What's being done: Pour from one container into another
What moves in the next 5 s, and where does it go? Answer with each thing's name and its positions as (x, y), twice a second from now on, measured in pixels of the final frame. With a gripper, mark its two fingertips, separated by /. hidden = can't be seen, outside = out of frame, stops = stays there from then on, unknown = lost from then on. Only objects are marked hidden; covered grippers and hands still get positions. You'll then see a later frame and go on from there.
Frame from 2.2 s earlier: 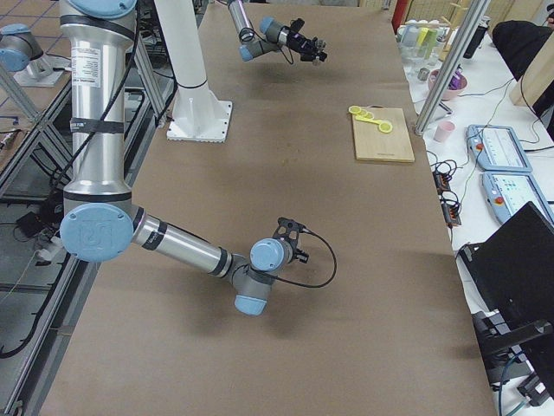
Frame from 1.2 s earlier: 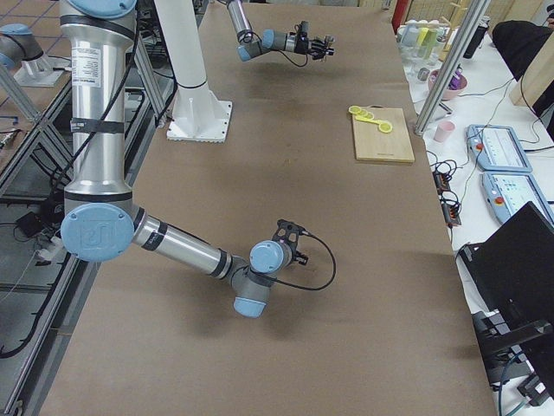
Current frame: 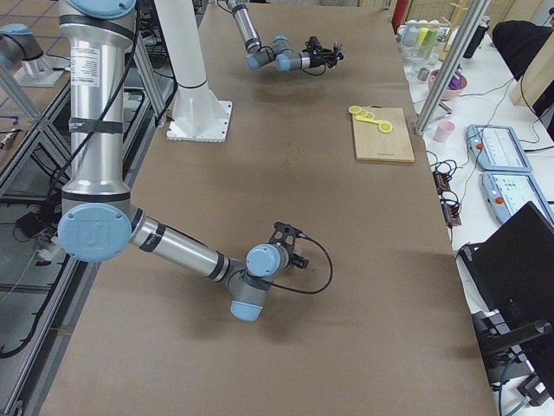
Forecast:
steel jigger: (336, 55) (338, 56) (341, 57) (342, 59) (341, 62) (340, 64) (340, 66) (339, 68) (339, 70) stops
robot's left gripper: (342, 56)/(343, 58) (346, 54)/(348, 56) (347, 58)/(349, 60) (347, 60)/(349, 62) (347, 63)/(349, 64) (346, 66)/(348, 67) (345, 67)/(347, 69) (345, 68)/(347, 70) (344, 67)/(347, 70) (344, 66)/(348, 71) (340, 64)/(348, 73)
robot's right gripper: (279, 250)/(302, 260) (279, 253)/(302, 263) (271, 258)/(293, 272) (265, 260)/(283, 281) (264, 272)/(278, 295) (278, 290)/(288, 317) (287, 310)/(292, 340) (287, 317)/(288, 349) (288, 304)/(287, 335) (285, 274)/(283, 304) (278, 259)/(276, 289)

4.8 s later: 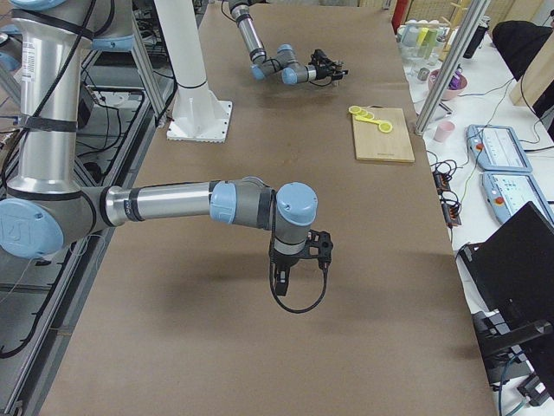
robot's left gripper: (342, 65)/(348, 72) (340, 63)/(349, 73) (340, 61)/(348, 71) (339, 55)/(346, 65) (337, 48)/(344, 59) (333, 49)/(335, 63) (326, 61)/(322, 76) (322, 65)/(313, 78) (327, 56)/(316, 68) (338, 33)/(325, 44) (339, 10)/(328, 19)

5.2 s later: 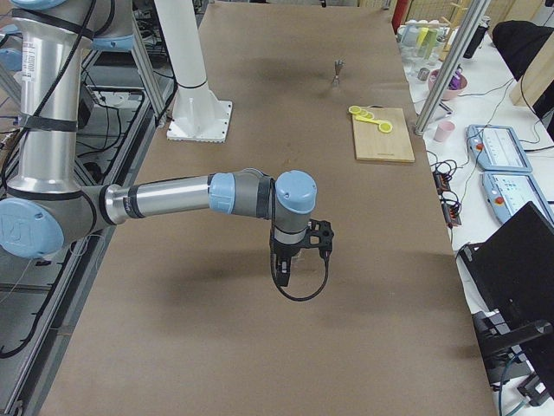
robot's left gripper: (335, 2)/(325, 10) outside/(305, 1) outside outside outside outside outside outside outside stops

